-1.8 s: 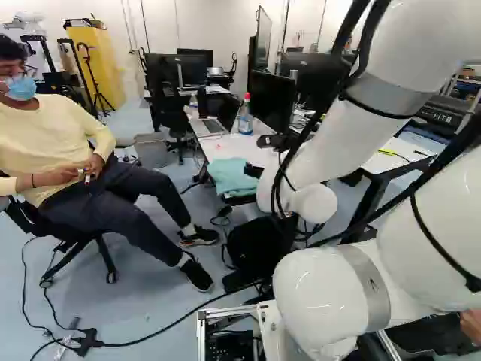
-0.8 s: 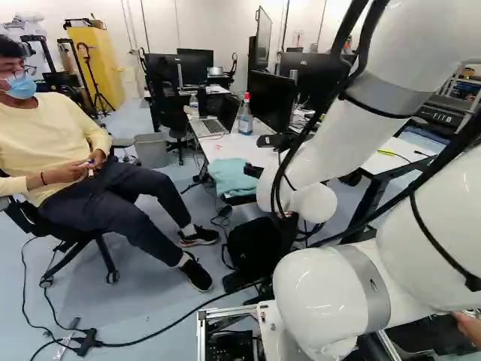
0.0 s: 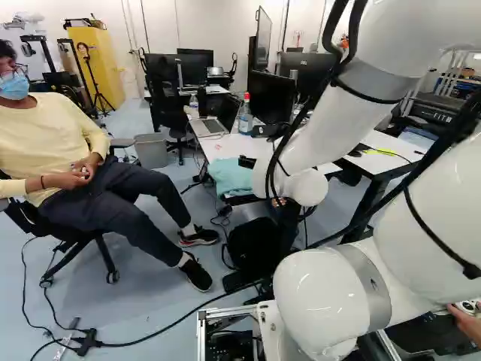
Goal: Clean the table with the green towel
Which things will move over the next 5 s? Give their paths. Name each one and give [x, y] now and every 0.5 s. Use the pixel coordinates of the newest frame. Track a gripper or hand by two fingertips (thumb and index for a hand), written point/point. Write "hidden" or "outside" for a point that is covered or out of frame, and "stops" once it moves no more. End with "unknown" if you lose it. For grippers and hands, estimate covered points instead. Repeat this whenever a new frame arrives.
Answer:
marker pens: [80, 171] [79, 171] [79, 171] [79, 171] [79, 171] [79, 171] [79, 171] [79, 171] [79, 171] [88, 178] [98, 180]
seated person's left hand: [83, 174]/[89, 181] [83, 175]/[90, 182] [83, 175]/[90, 182] [83, 175]/[90, 182] [83, 175]/[90, 182] [83, 175]/[90, 182] [83, 175]/[90, 182] [83, 175]/[90, 182] [84, 175]/[91, 182] [89, 178]/[94, 186] [95, 177]/[101, 186]
seated person's right hand: [76, 165]/[84, 174] [76, 165]/[85, 174] [76, 165]/[85, 174] [76, 165]/[85, 174] [76, 165]/[85, 174] [76, 165]/[85, 174] [76, 165]/[85, 174] [76, 165]/[85, 174] [76, 165]/[86, 174] [82, 170]/[90, 178] [92, 172]/[100, 183]
robot's right gripper: [243, 157]/[274, 155] [232, 161]/[263, 158] [222, 163]/[252, 158] [219, 162]/[249, 158] [220, 165]/[249, 161] [221, 169]/[250, 164] [221, 170]/[250, 165] [221, 172]/[250, 167] [222, 173]/[249, 168] [230, 172]/[239, 170] [232, 171]/[237, 170]

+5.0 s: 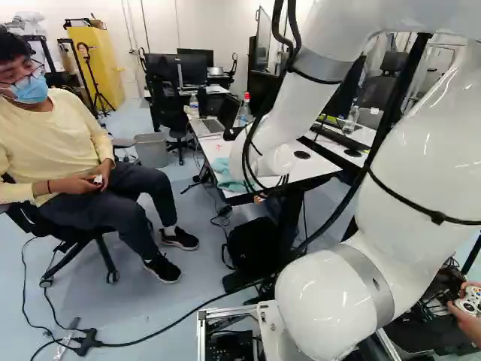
green towel: [235, 174] [242, 171] [248, 168] [260, 163] [274, 162] [281, 162] [289, 162] [294, 162] stops
marker pens: [98, 180] [103, 177] [107, 174] [120, 156] [128, 144] [124, 155] [120, 167] [107, 175] [112, 161] [129, 159] [138, 159]
seated person's left hand: [95, 177]/[101, 186] [92, 185]/[97, 196] [89, 194]/[94, 207] [70, 235]/[65, 247] [74, 238]/[71, 247] [74, 231]/[71, 240] [74, 223]/[72, 234] [78, 220]/[77, 230] [86, 190]/[94, 196] [85, 108]/[84, 102] [77, 61]/[67, 46]
seated person's right hand: [92, 172]/[100, 183] [97, 172]/[105, 182] [101, 171]/[110, 181] [113, 156]/[119, 162] [119, 144]/[125, 149] [115, 155]/[122, 161] [111, 166]/[119, 172] [100, 173]/[107, 180] [105, 160]/[112, 166] [121, 157]/[128, 162] [129, 158]/[136, 163]
robot's right gripper: [232, 171]/[237, 170] [235, 163]/[239, 162] [245, 158]/[250, 158] [257, 154]/[263, 154] [270, 152]/[276, 152] [282, 155]/[287, 155] [288, 154]/[293, 154] [293, 152]/[298, 153] stops

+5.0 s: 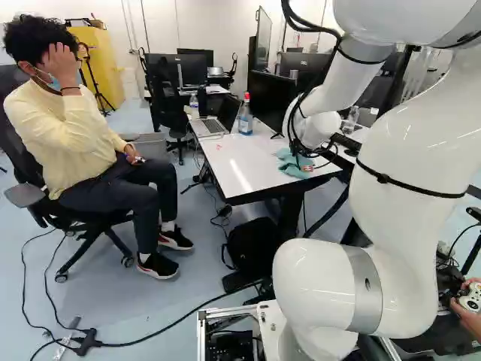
green towel: [295, 162] [295, 163] [294, 165] [294, 165] [293, 165] [290, 160] [283, 156] [274, 155] [272, 159] [281, 162] [278, 160]
marker pens: [138, 159] [138, 165] [112, 162] [92, 159] [114, 159] [140, 157] [139, 163] [144, 172] stops
seated person's left hand: [77, 61]/[67, 46] [68, 65]/[59, 50] [64, 61]/[57, 50] [81, 65]/[78, 53] [76, 68]/[71, 56] [83, 137]/[85, 144] [92, 184]/[95, 191] [78, 201]/[80, 206] [59, 219]/[58, 229] [64, 217]/[63, 228] [66, 217]/[65, 227]
seated person's right hand: [129, 158]/[136, 163] [128, 162]/[135, 168] [106, 159]/[110, 167] [89, 155]/[93, 164] [108, 157]/[113, 165] [131, 155]/[138, 160] [130, 161]/[138, 167] [134, 168]/[141, 175] stops
robot's right gripper: [293, 155]/[298, 156] [293, 158]/[298, 158] [293, 161]/[298, 162] [293, 163]/[297, 164] [292, 162]/[297, 163] [289, 157]/[294, 158] [281, 153]/[285, 153] [270, 152]/[275, 152] [271, 156]/[275, 156] [281, 158]/[286, 158] [284, 154]/[288, 155]

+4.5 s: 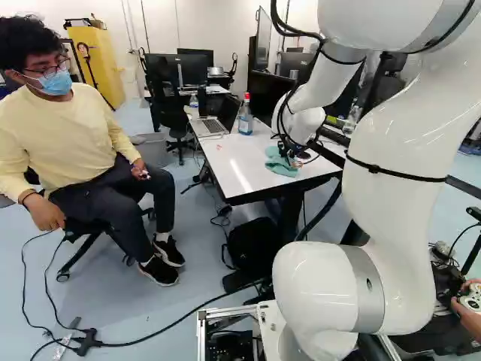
green towel: [281, 162] [278, 160] [275, 158] [273, 158] [279, 159] [284, 162] [287, 163] [282, 165] [279, 160] [276, 156] [273, 152]
robot's right gripper: [281, 158]/[286, 158] [284, 154]/[288, 155] [274, 152]/[279, 152] [270, 155]/[274, 155] [279, 156]/[283, 157] [285, 158]/[289, 158] [287, 155]/[292, 155] [280, 156]/[285, 157] [277, 153]/[282, 154] [277, 152]/[282, 153] [271, 143]/[276, 143]

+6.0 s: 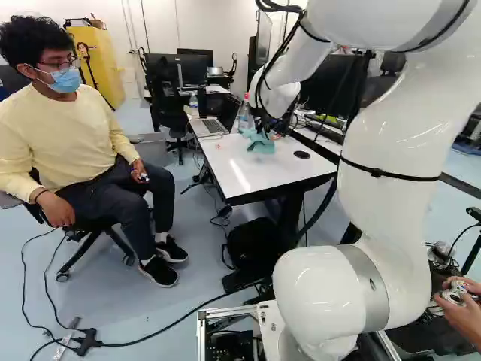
green towel: [259, 141] [251, 138] [244, 134] [240, 135] [238, 138] [238, 139] stops
robot's right gripper: [258, 133]/[262, 133] [251, 129]/[256, 129] [244, 126]/[248, 126] [238, 127]/[242, 127] [237, 130]/[241, 130] [237, 134]/[241, 134] [237, 136]/[241, 136] [237, 138]/[241, 138] [238, 142]/[242, 141] [238, 143]/[242, 143] [232, 141]/[235, 141]

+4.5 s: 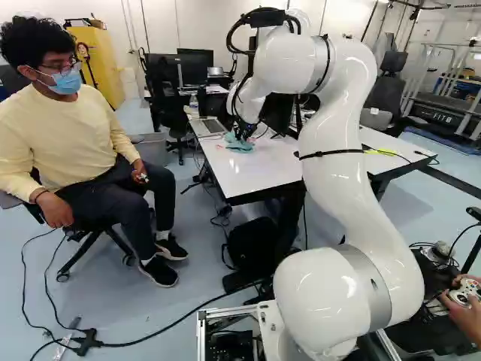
green towel: [239, 141] [235, 141] [228, 141] [222, 143] [219, 146] [225, 147] [228, 145] [226, 143] [219, 145] [219, 147] [225, 148]
robot's right gripper: [238, 143]/[242, 143] [232, 141]/[235, 141] [223, 141]/[227, 141] [215, 142]/[218, 142] [215, 146]/[219, 145] [224, 148]/[228, 147] [230, 145]/[234, 145] [222, 143]/[226, 142] [214, 144]/[218, 144] [216, 148]/[220, 147] [225, 146]/[229, 146]

